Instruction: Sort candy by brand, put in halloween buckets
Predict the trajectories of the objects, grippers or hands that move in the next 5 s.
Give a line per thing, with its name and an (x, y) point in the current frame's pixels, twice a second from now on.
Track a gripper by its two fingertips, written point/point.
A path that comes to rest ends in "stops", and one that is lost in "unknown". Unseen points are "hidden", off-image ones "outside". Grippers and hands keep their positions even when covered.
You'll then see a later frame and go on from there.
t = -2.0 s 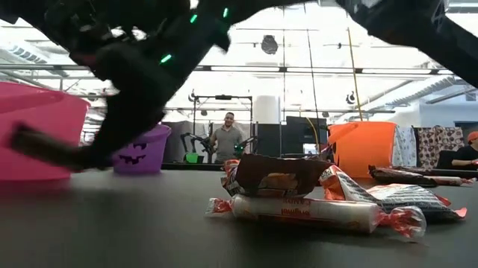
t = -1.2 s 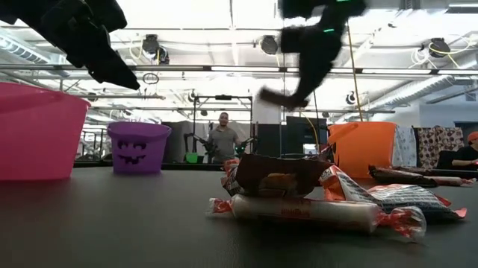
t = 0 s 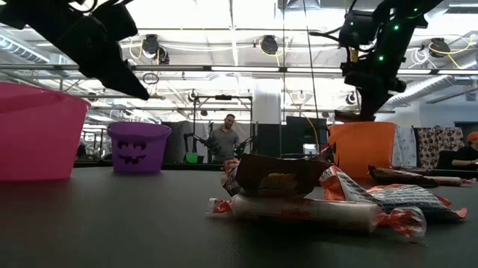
brown wrapped candy bar: (403, 178) (403, 178) (403, 178) (403, 178) (403, 178) (403, 178) (402, 175) (401, 173) (362, 120) (344, 93) (348, 100)
left gripper: (146, 100)/(149, 96) (145, 102)/(148, 98) (144, 103)/(148, 98) (145, 100)/(148, 95) (142, 95)/(146, 90) (132, 96)/(136, 91) (131, 96)/(135, 91) (131, 95)/(136, 91) (134, 94)/(138, 89) (139, 92)/(143, 88) (144, 91)/(148, 87)
right gripper: (366, 121)/(363, 118) (373, 124)/(367, 122) (362, 109)/(357, 105) (385, 119)/(380, 115) (412, 142)/(405, 138) (418, 158)/(410, 151) (422, 180)/(417, 174) (425, 189)/(420, 185) (384, 138)/(381, 134) (362, 108)/(359, 104) (365, 110)/(362, 107)

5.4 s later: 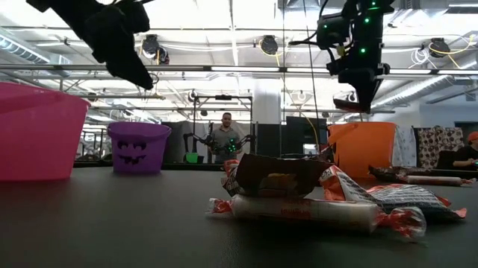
small brown wrapped candy: hidden hidden hidden hidden hidden hidden hidden hidden hidden (315, 92) (342, 103)
right gripper: (367, 112)/(364, 109) (366, 112)/(363, 109) (365, 112)/(362, 109) (358, 110)/(354, 108) (328, 110)/(323, 105) (299, 137)/(298, 129) (289, 166)/(284, 162) (298, 142)/(294, 137) (308, 117)/(304, 112) (327, 97)/(324, 93) (355, 104)/(352, 100)

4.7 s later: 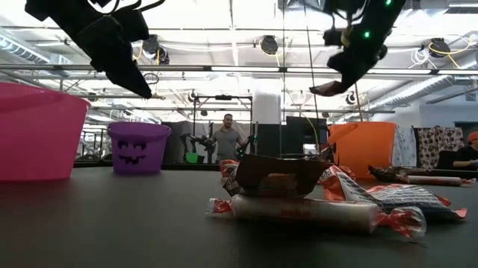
small brown wrapped candy: (329, 89) (350, 112) hidden hidden hidden hidden hidden hidden hidden hidden hidden
small brown wrapped candy: hidden hidden hidden hidden hidden hidden hidden (264, 150) (330, 101) (362, 121) hidden
left gripper: (148, 99)/(152, 95) (148, 99)/(151, 95) (148, 99)/(151, 95) (151, 96)/(154, 91) (154, 96)/(157, 92) (155, 106)/(158, 102) (158, 113)/(161, 109) (168, 93)/(171, 87) (174, 77)/(173, 65) (171, 77)/(170, 65) (170, 79)/(169, 69)
right gripper: (341, 92)/(338, 88) (364, 112)/(361, 109) (370, 118)/(366, 116) (325, 117)/(318, 114) (270, 139)/(258, 135) (255, 164)/(242, 160) (260, 174)/(250, 173) (276, 153)/(270, 150) (343, 98)/(339, 95) (371, 123)/(367, 121) (361, 109)/(354, 110)

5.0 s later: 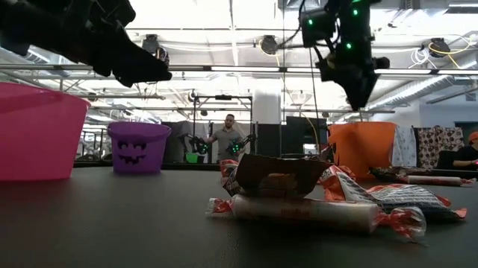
brown Snickers bar: (278, 176) (278, 176) (278, 176) (280, 177) (276, 175) (259, 166) (255, 169) (255, 174) (255, 179) (252, 179) (243, 178)
right gripper: (361, 109)/(354, 110) (305, 84)/(300, 76) (308, 92)/(287, 71) (309, 144)/(273, 141) (282, 168)/(248, 158) (254, 142)/(242, 132) (257, 138)/(249, 118) (269, 140)/(261, 108) (281, 142)/(272, 98) (273, 186)/(268, 164) (272, 200)/(267, 189)

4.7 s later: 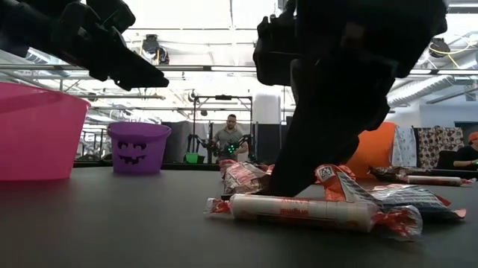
brown Snickers bar: (250, 179) (239, 177) (237, 177) (236, 173) (243, 161) (256, 144) (280, 122) (336, 91) (355, 115) hidden hidden
left gripper: (167, 86)/(165, 76) (167, 86)/(165, 76) (167, 86)/(165, 76) (167, 86)/(165, 76) (167, 86)/(165, 76) (167, 86)/(165, 76) (167, 86)/(165, 76) (167, 86)/(165, 76) (167, 86)/(165, 76) (169, 81)/(166, 71) (171, 73)/(168, 63)
right gripper: (270, 204)/(266, 191) (274, 197)/(268, 188) (259, 167)/(252, 156) (250, 180)/(243, 169) (255, 178)/(250, 169) (267, 149)/(262, 139) (289, 116)/(285, 107) (340, 82)/(337, 77) (357, 106)/(354, 103) (366, 108)/(360, 103) (368, 94)/(357, 87)

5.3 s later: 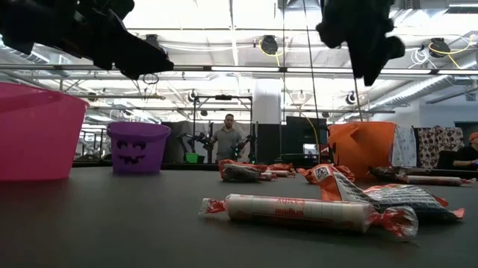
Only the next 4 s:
small brown wrapped candy: hidden hidden hidden hidden hidden hidden (362, 80) (348, 79) hidden
right gripper: (369, 86)/(356, 77) outside outside outside outside outside (374, 74)/(369, 69) (357, 74)/(354, 69) (363, 93)/(359, 90)

